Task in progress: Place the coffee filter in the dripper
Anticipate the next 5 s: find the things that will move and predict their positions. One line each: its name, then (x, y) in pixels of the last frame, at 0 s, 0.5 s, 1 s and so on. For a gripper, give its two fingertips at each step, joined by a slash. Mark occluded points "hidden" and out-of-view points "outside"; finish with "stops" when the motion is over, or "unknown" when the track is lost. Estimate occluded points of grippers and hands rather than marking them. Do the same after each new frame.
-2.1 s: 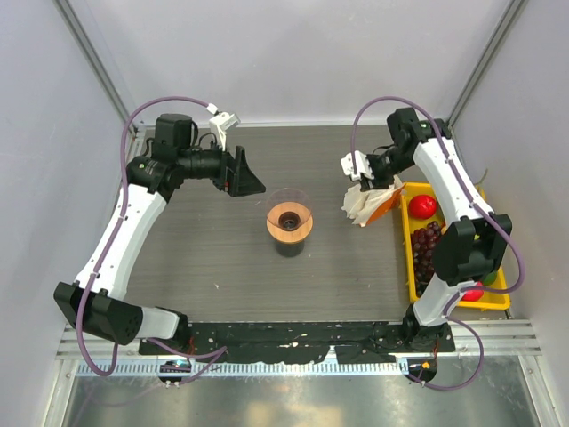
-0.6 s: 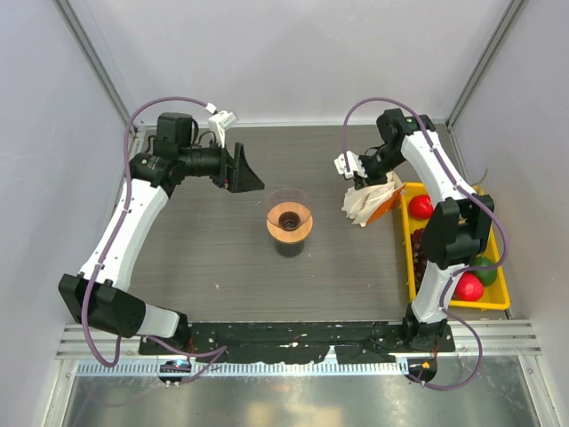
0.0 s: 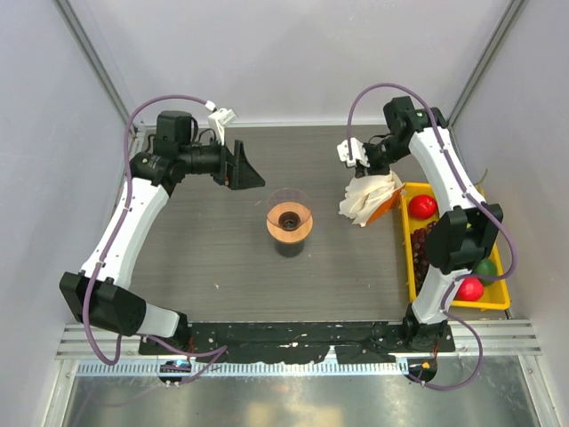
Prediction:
white paper coffee filter: (365, 189) (368, 184) (371, 175) (360, 171) (314, 144) (301, 136) (301, 136) (301, 136) (301, 136) (301, 136) (294, 148)
robot's left gripper: (251, 174)/(264, 181) (258, 164)/(272, 172) (262, 155)/(277, 164) (271, 150)/(284, 161) (291, 141)/(304, 162) (255, 138)/(273, 150) (248, 146)/(267, 152) (248, 153)/(266, 155) (225, 161)/(243, 162) (215, 164)/(233, 162) (213, 165)/(232, 163)
robot's right gripper: (356, 177)/(356, 177) (365, 171)/(365, 171) (372, 158)/(372, 158) (373, 149)/(373, 148) (369, 155)/(370, 142) (356, 181)/(359, 157) (347, 202)/(343, 182) (324, 165)/(333, 147) (296, 133)/(318, 130) (291, 136)/(310, 142) (291, 142)/(311, 150)

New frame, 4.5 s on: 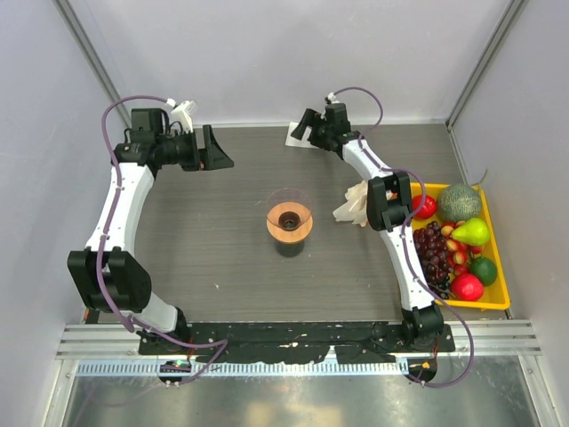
white paper coffee filter: (301, 136) (293, 149) (282, 167) (276, 177) (272, 186) (279, 184) (277, 183) (274, 184) (273, 183) (268, 167) (258, 123)
robot's left gripper: (214, 164)/(233, 162) (212, 165)/(231, 162) (213, 174)/(231, 169) (234, 197)/(248, 184) (249, 191)/(264, 174) (266, 181)/(278, 164) (271, 180)/(280, 162) (271, 180)/(280, 163) (273, 182)/(277, 177) (269, 170)/(270, 168) (258, 118)/(260, 117)
robot's right gripper: (291, 136)/(310, 143) (290, 143)/(311, 151) (273, 179)/(293, 181) (273, 180)/(291, 183) (275, 179)/(293, 181) (273, 179)/(292, 181) (274, 182)/(287, 183) (278, 188)/(281, 188) (277, 185)/(280, 185) (279, 166)/(291, 166) (308, 94)/(321, 89)

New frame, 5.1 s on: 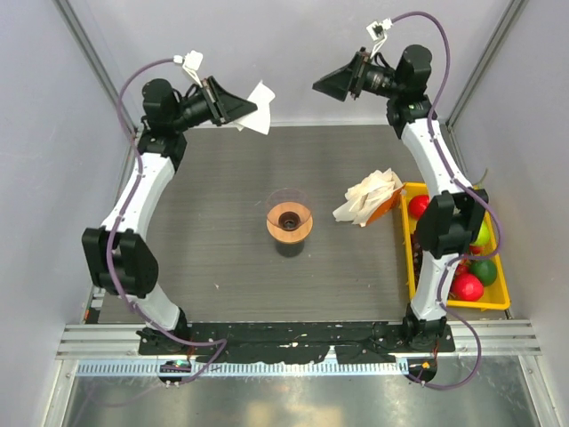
white paper coffee filter: (255, 109) (268, 110) (271, 112) (269, 110) (267, 115) (283, 124) (281, 130) (283, 118) (281, 115) (280, 110) (279, 109)
robot's left gripper: (254, 106)/(256, 105) (264, 106)/(266, 106) (266, 108)/(269, 108) (266, 106)/(268, 107) (256, 108)/(266, 110) (223, 128)/(239, 130) (245, 133)/(258, 121) (270, 130)/(282, 113) (263, 122)/(274, 105) (251, 121)/(267, 110) (261, 127)/(281, 118)
robot's right gripper: (311, 88)/(319, 82) (280, 136)/(280, 121) (274, 135)/(276, 126) (278, 132)/(280, 125) (269, 129)/(269, 129) (303, 147)/(303, 147) (313, 139)/(314, 139) (308, 132)/(308, 131) (310, 133)/(311, 132) (309, 132)/(310, 132) (306, 136)/(307, 136)

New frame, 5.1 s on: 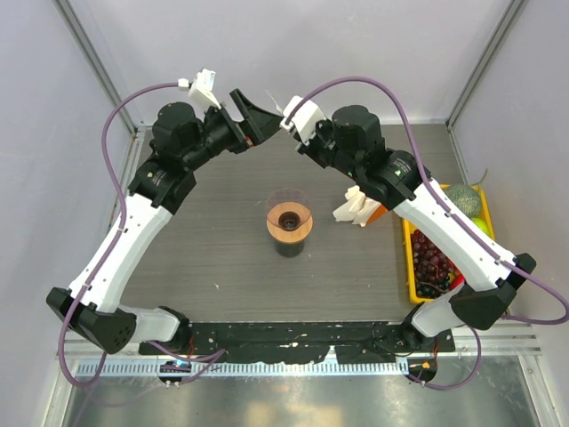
white paper coffee filter: (279, 109) (277, 116) (278, 125) (280, 136) (282, 143) (297, 179) (295, 180) (298, 180) (303, 185) stops
robot's left gripper: (263, 128)/(284, 118) (261, 128)/(283, 117) (262, 134)/(284, 123) (276, 128)/(280, 125) (279, 135)/(279, 135) (293, 178)/(293, 178) (298, 185)/(298, 185) (270, 171)/(275, 194) (292, 170)/(293, 188) (296, 184)/(296, 184) (294, 182)/(297, 194)
robot's right gripper: (306, 137)/(306, 137) (303, 139)/(304, 139) (303, 139)/(304, 139) (297, 144)/(297, 143) (296, 173)/(310, 142) (311, 192)/(315, 148) (295, 197)/(295, 183) (304, 186)/(304, 185) (296, 197)/(296, 196) (304, 200)/(305, 167) (302, 189)/(302, 188)

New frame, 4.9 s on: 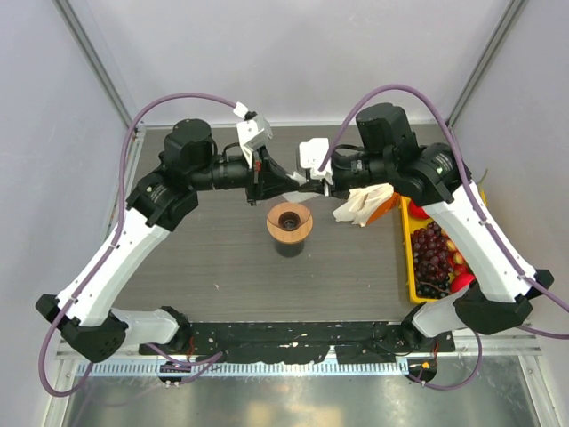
white paper coffee filter: (300, 188) (304, 200) (300, 209) (299, 210) (298, 212) (298, 213) (297, 213) (298, 213) (300, 212) (300, 209) (297, 213)
robot's left gripper: (299, 183)/(299, 185) (271, 187)/(273, 200) (286, 191)/(286, 199) (293, 192)/(293, 199) (294, 192)/(294, 197) (296, 196)/(296, 203) (295, 201)/(295, 209) (293, 210)/(293, 211) (289, 211)/(289, 211) (289, 204)/(289, 211) (289, 203)/(289, 208)
robot's right gripper: (300, 187)/(300, 186) (308, 202)/(307, 201) (302, 210)/(302, 209) (301, 213)/(301, 212) (301, 217)/(300, 216) (300, 217)/(300, 217) (300, 219)/(299, 218) (302, 222)/(299, 211) (312, 216)/(309, 206) (312, 211)/(312, 211) (311, 214)/(311, 213)

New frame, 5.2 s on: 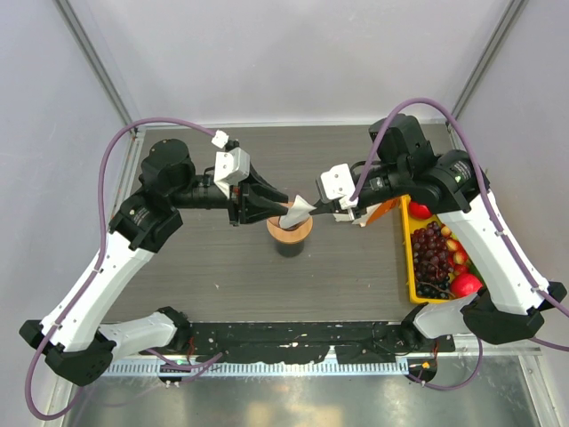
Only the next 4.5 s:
white paper coffee filter: (296, 213) (292, 211) (293, 206) (296, 214) (291, 212) (287, 196) (285, 183) (283, 179) (280, 175) (274, 159)
robot's left gripper: (288, 200)/(289, 210) (287, 196)/(289, 210) (288, 214)/(288, 214) (281, 222)/(280, 222) (282, 215)/(282, 216) (276, 188)/(282, 202) (278, 176)/(285, 180) (283, 176)/(285, 177) (281, 181)/(282, 181) (267, 158)/(267, 158)
robot's right gripper: (310, 212)/(310, 211) (306, 209)/(306, 208) (306, 209)/(305, 206) (321, 233)/(312, 191) (302, 210)/(302, 209) (298, 197)/(298, 196) (297, 187)/(297, 186) (295, 179)/(295, 179) (290, 181)/(290, 178) (293, 167)/(309, 126)

